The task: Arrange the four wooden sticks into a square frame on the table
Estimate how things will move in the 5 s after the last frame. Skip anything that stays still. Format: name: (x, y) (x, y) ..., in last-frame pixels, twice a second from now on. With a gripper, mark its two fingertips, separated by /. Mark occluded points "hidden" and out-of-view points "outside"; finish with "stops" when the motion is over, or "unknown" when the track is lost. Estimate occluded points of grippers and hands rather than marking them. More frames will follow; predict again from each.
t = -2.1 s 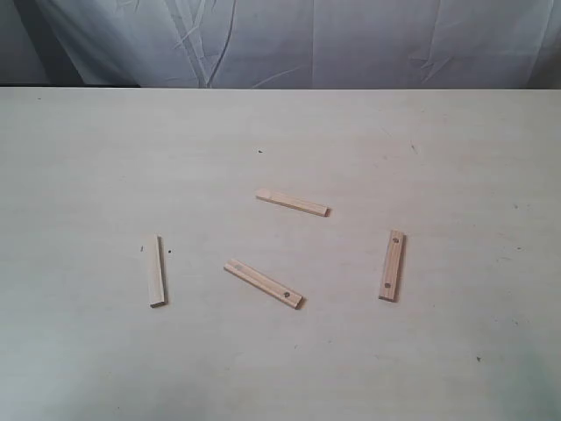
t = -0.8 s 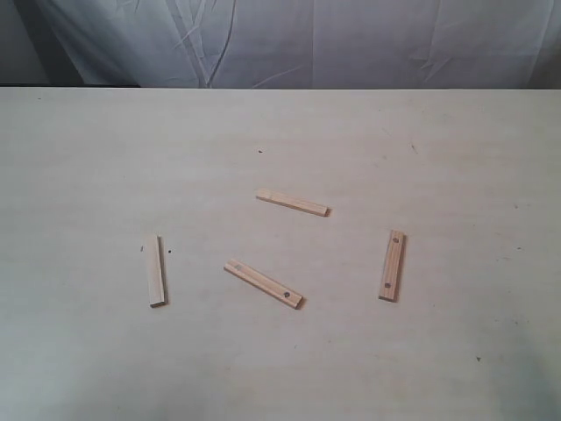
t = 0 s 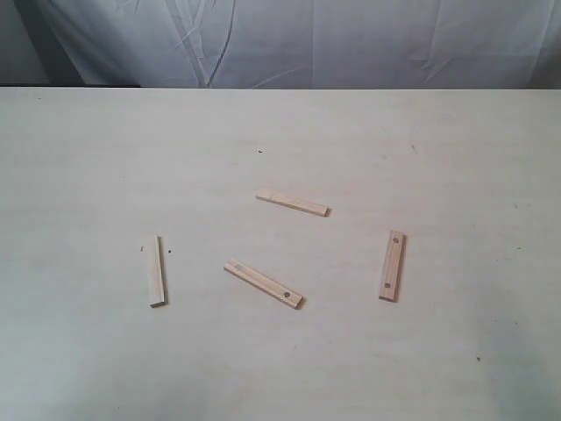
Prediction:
wooden stick with two dots: (392, 266) (392, 266) (392, 266) (392, 266) (392, 266) (392, 266) (392, 266) (392, 266) (392, 266) (392, 266) (373, 240)
robot's right gripper: outside outside outside outside outside (437, 201)/(437, 201) (388, 192)/(388, 192) (365, 171)/(365, 171) (307, 213)/(307, 214) (346, 234)/(346, 234) (383, 255)/(412, 264)

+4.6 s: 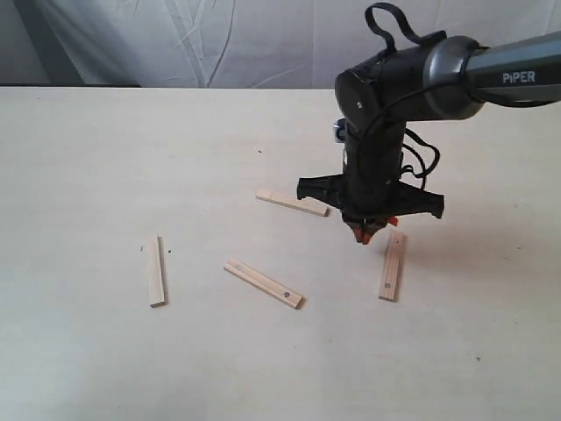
plain wooden stick: (293, 203) (293, 203) (293, 203) (293, 202) (296, 196) (299, 191) (301, 187) (299, 189) stops
wooden stick with two dots: (392, 266) (368, 233) (344, 201) (324, 178) (321, 193) (319, 207) (323, 204) stops
robot's right gripper: (363, 240)/(363, 240) (379, 253)/(411, 264) (385, 261)/(402, 267) (310, 176)/(325, 181) (300, 216)/(315, 220) (305, 216)/(320, 219) (319, 203)/(334, 203) (311, 207)/(333, 207) (329, 191)/(339, 192) (415, 198)/(415, 198) (451, 208)/(452, 208)

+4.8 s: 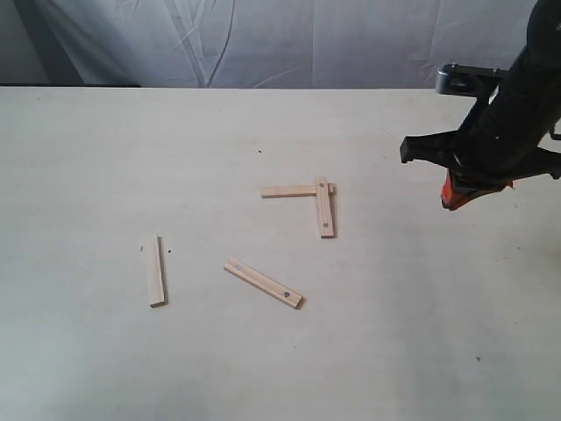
plain wooden stick: (155, 271) (155, 271) (155, 271) (155, 271) (155, 271) (154, 271) (166, 240) (212, 197) (278, 204) (277, 210) (275, 210)
robot's left gripper: outside outside outside (62, 217)/(63, 217) (156, 234)/(163, 233) (141, 267)/(173, 261) (150, 263)/(168, 260) (221, 159)/(238, 155) (275, 201)/(291, 199) (274, 207)/(289, 205) (269, 208)/(292, 206)
robot's right gripper: (446, 204)/(446, 204) (453, 215)/(454, 215) (449, 208)/(450, 208) (447, 203)/(448, 203) (440, 208)/(440, 208) (439, 207)/(440, 207) (438, 205)/(439, 205) (432, 204)/(433, 204) (432, 203)/(433, 203) stops

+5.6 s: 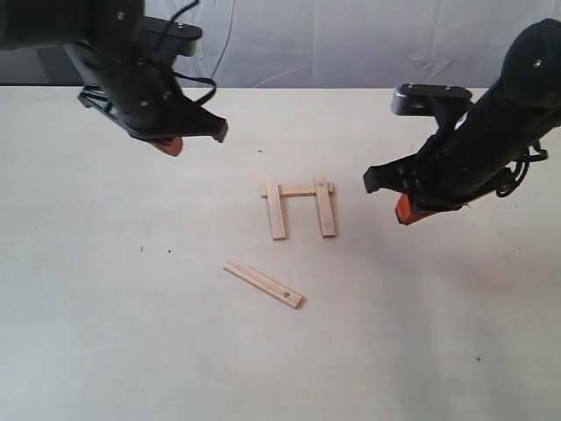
wooden stick with two dots: (264, 283) (264, 283) (264, 283) (264, 283) (269, 281) (286, 264) (316, 204) (295, 213) (300, 221) (302, 225) (302, 225)
robot's left gripper: (177, 151)/(177, 151) (72, 161)/(72, 161) (64, 160)/(65, 160) (69, 149)/(69, 149) (69, 148)/(69, 148) (69, 147)/(69, 147) (69, 147)/(69, 147) (71, 147)/(71, 147) (71, 147)/(72, 147) (73, 148)/(73, 148) (96, 137)/(97, 137)
robot's right gripper: (400, 217)/(401, 217) (304, 262)/(304, 261) (242, 280)/(257, 265) (246, 284)/(265, 263) (255, 291)/(272, 271) (279, 270)/(287, 256) (321, 215)/(322, 201) (296, 220)/(296, 206) (308, 231)/(308, 206) (334, 195)/(348, 185) (501, 150)/(502, 150)

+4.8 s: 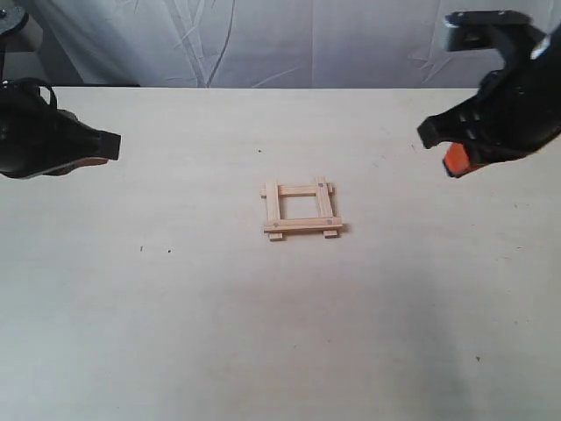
robot's left gripper: (108, 154)/(108, 154) (57, 129)/(58, 129) (21, 116)/(22, 116) (21, 116)/(22, 116) (21, 116)/(22, 116) (21, 116)/(22, 116) (21, 116)/(22, 116) (21, 116)/(22, 116) (21, 116)/(22, 116) outside outside
robot's right gripper: (449, 166)/(450, 166) outside outside outside outside outside outside stops

